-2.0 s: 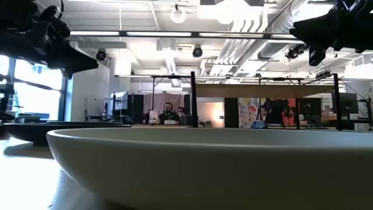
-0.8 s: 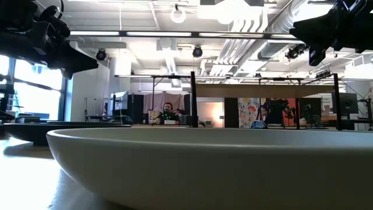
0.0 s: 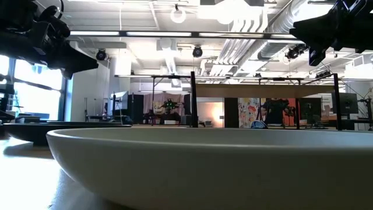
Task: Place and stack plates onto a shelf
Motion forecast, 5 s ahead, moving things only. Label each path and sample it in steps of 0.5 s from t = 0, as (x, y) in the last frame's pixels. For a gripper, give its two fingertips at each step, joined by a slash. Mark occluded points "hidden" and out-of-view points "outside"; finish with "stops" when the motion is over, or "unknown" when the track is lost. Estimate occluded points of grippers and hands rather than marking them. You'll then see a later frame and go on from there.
robot's left gripper: (98, 66)/(97, 64) (99, 68)/(99, 65) (100, 65)/(100, 61) (102, 53)/(102, 48) (102, 43)/(102, 37) (101, 9)/(100, 2) (117, 1)/outside (118, 16)/(119, 10) (116, 25)/(117, 19) stops
robot's right gripper: (294, 26)/(291, 30) (294, 26)/(291, 30) (294, 26)/(291, 30) (294, 21)/(292, 26) (298, 9)/(295, 14) outside/(295, 3) outside/(292, 1) (289, 28)/(290, 37) (290, 72)/(295, 77) (300, 102)/(306, 104) (315, 129)/(320, 126)

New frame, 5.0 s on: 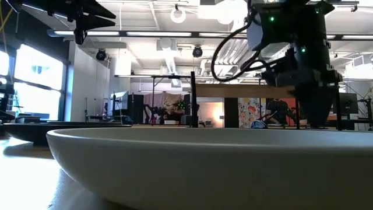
blue-grey plate: hidden hidden hidden hidden (324, 116) (300, 86) (270, 47) (270, 32) (273, 44) (275, 57) (277, 69)
robot's left gripper: (116, 25)/(117, 19) (116, 25)/(117, 19) (116, 25)/(117, 19) (116, 25)/(117, 20) (116, 26)/(117, 21) (116, 27)/(117, 22) (116, 29)/(117, 24) (115, 31)/(116, 26) (115, 31)/(116, 26) (115, 31)/(116, 26) (113, 36)/(114, 31)
robot's right gripper: (315, 129)/(320, 126) (320, 142)/(324, 138) (318, 145)/(320, 143) (330, 142)/(330, 142) (319, 109)/(319, 109) (294, 60)/(294, 60) (279, 21)/(279, 21) (276, 23)/(276, 23) (282, 44)/(282, 44) (277, 58)/(277, 58) (273, 63)/(273, 63)

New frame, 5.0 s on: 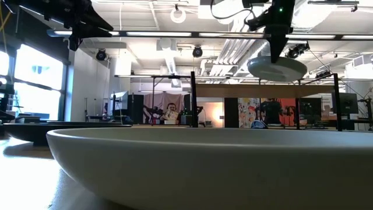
blue-grey plate: (277, 69) (283, 72) (287, 75) (287, 79) (288, 82) stops
robot's left gripper: (113, 36)/(114, 31) (113, 36)/(114, 31) (113, 36)/(114, 31) (113, 36)/(114, 32) (113, 35)/(114, 30) (125, 24)/(126, 18) (140, 30)/(140, 25) (147, 62)/(147, 59) (151, 96)/(152, 95) (148, 116)/(148, 117) (146, 127)/(147, 128)
robot's right gripper: (273, 63)/(273, 63) (278, 67)/(278, 67) (279, 72)/(279, 72) (278, 72)/(279, 72) (278, 72)/(279, 72) (276, 60)/(277, 62) (273, 44)/(273, 48) (271, 40)/(272, 43) (266, 38)/(267, 41) stops

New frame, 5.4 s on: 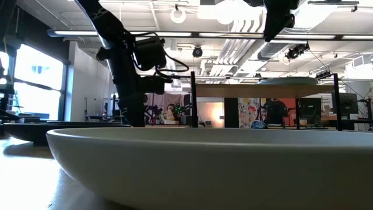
orange plate: hidden hidden (143, 109) (139, 80) (156, 25) (160, 31) (163, 36) (167, 38) (172, 34) stops
robot's left gripper: (144, 135)/(144, 136) (145, 134)/(145, 134) (149, 124)/(149, 124) (143, 77)/(143, 77) (151, 25)/(151, 25) (140, 36)/(140, 36) (136, 50)/(136, 50) (137, 46)/(137, 46) (146, 41)/(145, 41) (146, 40)/(145, 41) (146, 41)/(142, 44)
robot's right gripper: (266, 38)/(267, 41) (266, 38)/(267, 41) (266, 38)/(267, 41) (266, 38)/(267, 41) (251, 31)/(255, 38) outside/(214, 5) (207, 19)/(213, 26) (200, 31)/(206, 38) (198, 30)/(203, 36) (200, 33)/(201, 33) (201, 33)/(201, 33)

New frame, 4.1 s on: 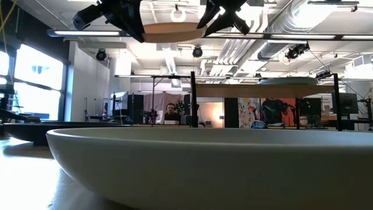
orange plate: (173, 33) (173, 32) (173, 32) (207, 32) (240, 34) (260, 47) (271, 49) (278, 51) (276, 62) (285, 70) (284, 73)
robot's left gripper: (145, 41)/(145, 41) (146, 40)/(145, 41) (147, 41)/(142, 44) (142, 27)/(139, 29) (139, 20)/(137, 22) (138, 29)/(138, 32) (135, 36)/(136, 39) (133, 40)/(134, 43) stops
robot's right gripper: (199, 31)/(203, 35) (200, 33)/(201, 33) (202, 35)/(202, 35) (224, 32)/(225, 32) (263, 34)/(263, 34) (284, 44)/(284, 44) (295, 41)/(295, 41) (302, 46)/(302, 46) (299, 60)/(299, 60) (313, 65)/(313, 65) (311, 71)/(311, 71)

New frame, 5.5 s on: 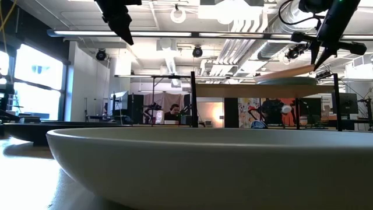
blue-grey plate: (287, 82) (284, 82) (282, 82) (282, 82) (281, 82) (281, 82) (281, 82) (280, 82) (278, 82) stops
orange plate: (284, 73) (284, 76) (282, 76) (282, 75) (281, 75) (281, 75) (281, 75) (281, 76) (279, 77) stops
robot's right gripper: (312, 70)/(312, 70) (310, 75)/(310, 75) (308, 76)/(308, 76) (307, 76)/(308, 76) (308, 76)/(308, 76) (308, 76)/(308, 76) (307, 75)/(307, 75) (305, 75)/(306, 75) (301, 74)/(309, 76) (294, 68)/(302, 72) (296, 69)/(303, 72)

